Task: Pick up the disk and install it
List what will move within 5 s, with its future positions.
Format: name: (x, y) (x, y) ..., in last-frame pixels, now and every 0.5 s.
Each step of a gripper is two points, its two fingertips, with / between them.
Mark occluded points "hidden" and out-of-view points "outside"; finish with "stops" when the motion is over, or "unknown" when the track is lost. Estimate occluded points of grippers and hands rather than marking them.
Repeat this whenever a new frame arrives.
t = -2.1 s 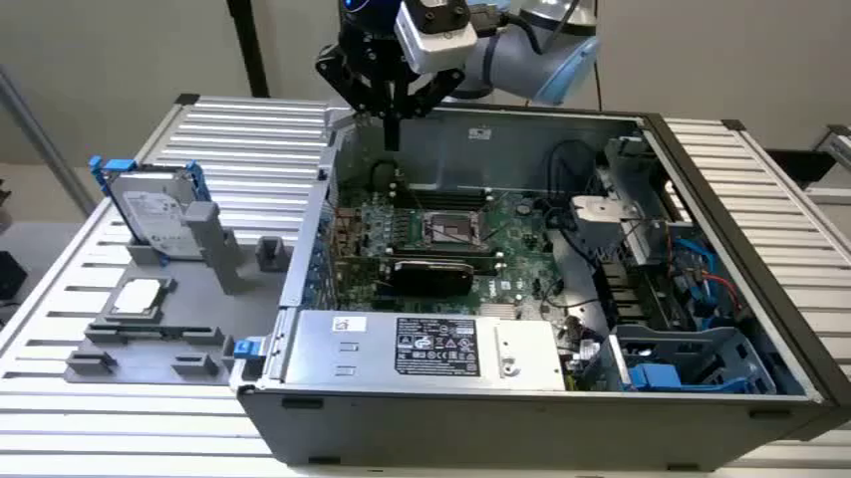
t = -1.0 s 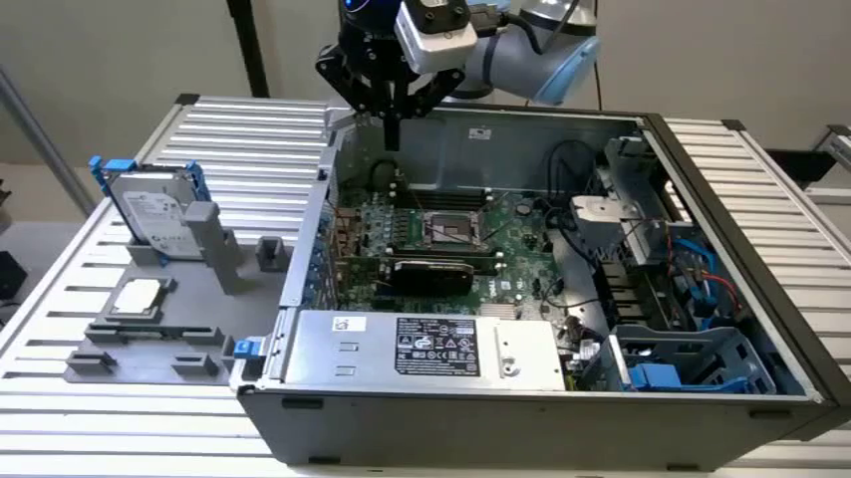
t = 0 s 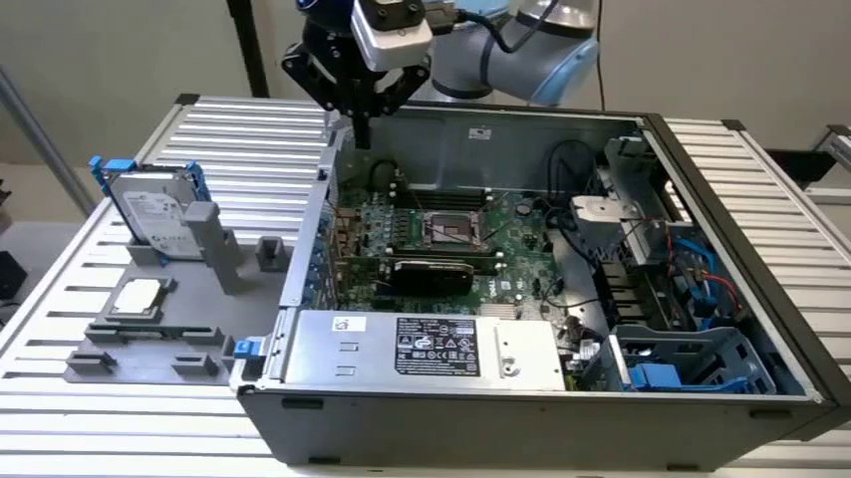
black two-finger gripper: (359, 149)/(367, 149) (336, 146)/(344, 146) (313, 144)/(321, 144) (291, 143)/(299, 143) (269, 143)/(277, 142) (246, 143)/(254, 141) (224, 142)/(232, 140) (203, 143)/(212, 140) (183, 144)/(192, 141) (164, 145)/(173, 141) (144, 146)/(153, 142)

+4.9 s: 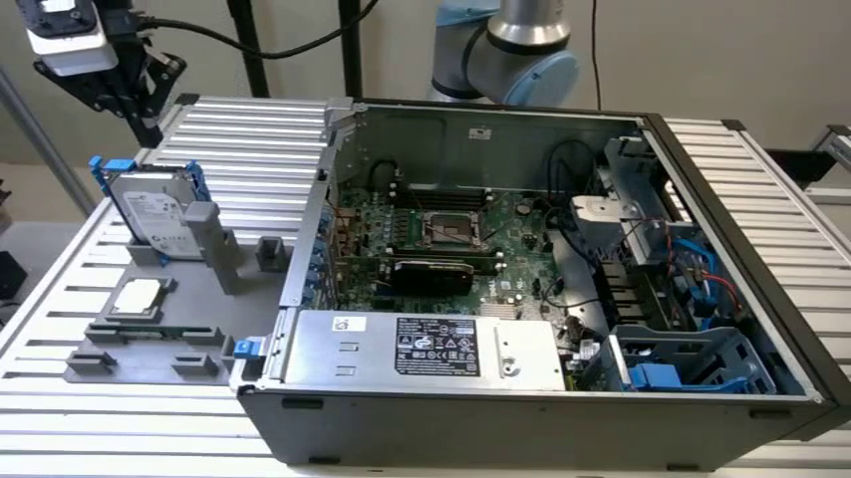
black two-finger gripper: (148, 146)/(157, 142) (130, 144)/(140, 140) (113, 142)/(122, 138) (108, 142)/(117, 138) stops

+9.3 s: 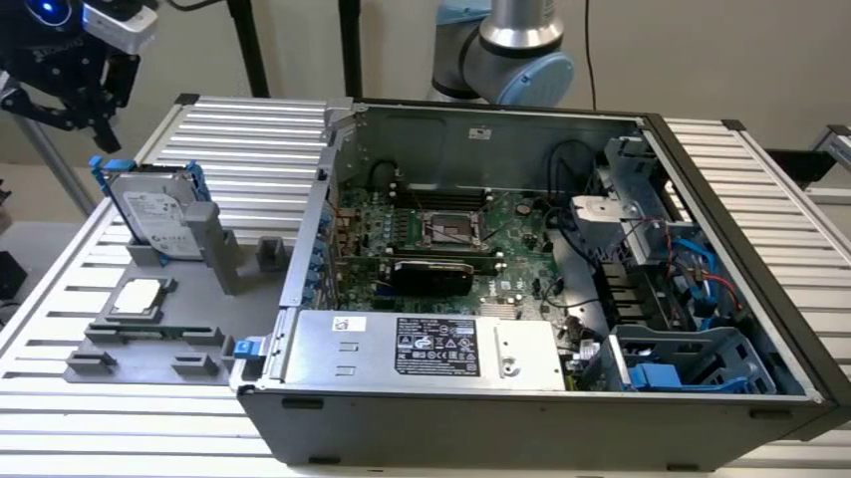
black two-finger gripper: (109, 153)/(117, 149) (110, 153)/(118, 149) (111, 154)/(119, 150) (112, 154)/(120, 151) (113, 155)/(121, 151) (113, 156)/(121, 151) (114, 157)/(121, 151) (113, 161)/(123, 150) (112, 166)/(125, 149) (111, 172)/(128, 148) (110, 177)/(130, 147)

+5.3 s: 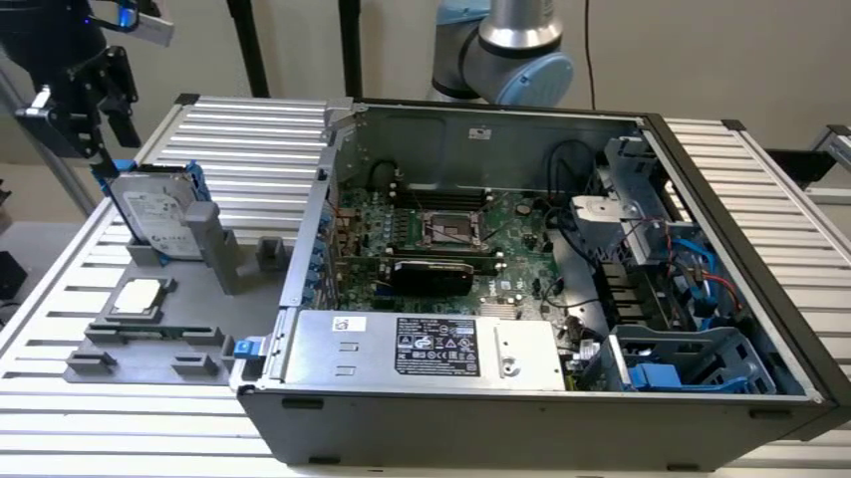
black two-finger gripper: (109, 181)/(132, 146) (112, 186)/(135, 154) (115, 191)/(137, 161) (118, 196)/(140, 168) (120, 201)/(142, 172) (123, 205)/(144, 176) (126, 206)/(143, 181) (129, 202)/(138, 187) stops

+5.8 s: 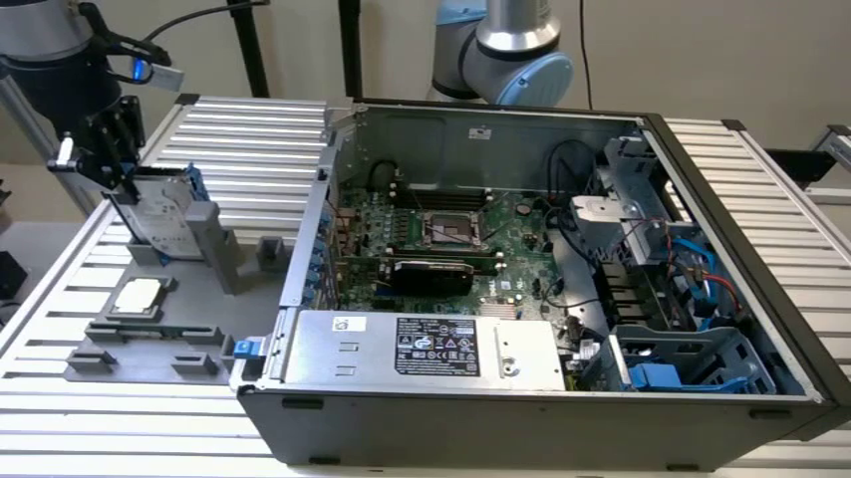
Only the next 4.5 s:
hard disk in blue caddy: (164, 212) (162, 208) (160, 203) (158, 198) (153, 188) (148, 176) (144, 162) (142, 150) (144, 139) (148, 128)
black two-finger gripper: (129, 203)/(137, 190) (126, 198)/(134, 185) (123, 193)/(131, 180) (120, 188)/(128, 175) (112, 176)/(120, 163) (105, 163)/(113, 150) (97, 147)/(105, 134) (93, 133)/(101, 119) (96, 121)/(104, 108) (100, 111)/(108, 98)

